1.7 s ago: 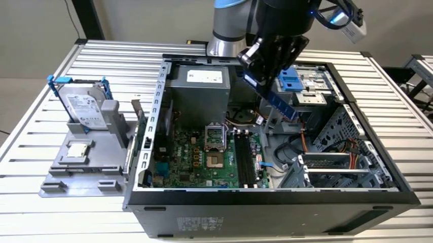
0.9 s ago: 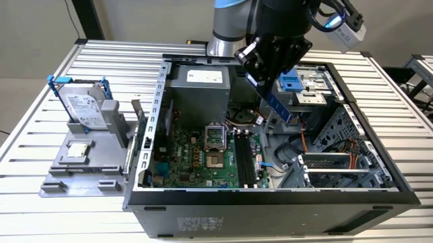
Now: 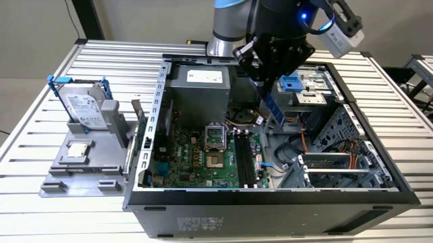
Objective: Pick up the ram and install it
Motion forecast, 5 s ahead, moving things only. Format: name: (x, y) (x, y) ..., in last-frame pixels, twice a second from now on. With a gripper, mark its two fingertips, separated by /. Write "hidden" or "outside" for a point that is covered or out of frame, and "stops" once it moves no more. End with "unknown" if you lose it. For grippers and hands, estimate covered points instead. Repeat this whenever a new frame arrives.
RAM stick: (267, 97) (266, 98) (266, 98) (265, 99) (265, 99) (266, 99) (268, 99) (269, 100) (271, 101) (272, 103) (272, 105)
gripper: (263, 93)/(263, 93) (263, 94)/(263, 94) (263, 94)/(263, 94) (263, 94)/(263, 94) (263, 94)/(263, 94) (263, 95)/(263, 95) (265, 95)/(265, 95) (267, 96)/(267, 96) (269, 97)/(269, 97) (271, 99)/(271, 99) (271, 100)/(271, 100)

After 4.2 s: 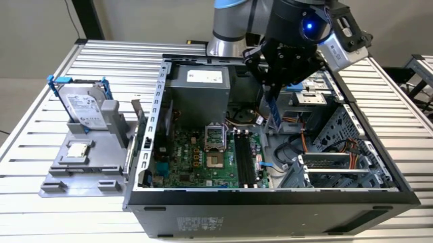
RAM stick: (272, 102) (272, 104) (272, 106) (272, 108) (271, 111) (270, 114) (269, 117) (268, 121) (267, 124) (266, 127) (265, 130)
gripper: (270, 98)/(270, 98) (271, 99)/(271, 99) (271, 101)/(271, 101) (270, 103)/(270, 103) (269, 106)/(269, 106) (268, 109)/(268, 109) (267, 112)/(267, 112) (266, 115)/(266, 115) (265, 118)/(265, 118) (264, 121)/(264, 121) (263, 123)/(263, 123)

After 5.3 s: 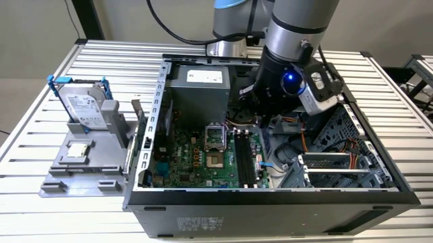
RAM stick: (264, 132) (262, 135) (261, 137) (260, 140) (260, 142) (259, 144) (258, 146) (256, 148) (255, 150) stops
gripper: (262, 125)/(262, 125) (261, 128)/(261, 128) (260, 130)/(260, 130) (259, 132)/(259, 132) (259, 133)/(259, 133) (258, 135)/(258, 135) (257, 137)/(257, 137) (255, 140)/(255, 140) (254, 142)/(254, 142) stops

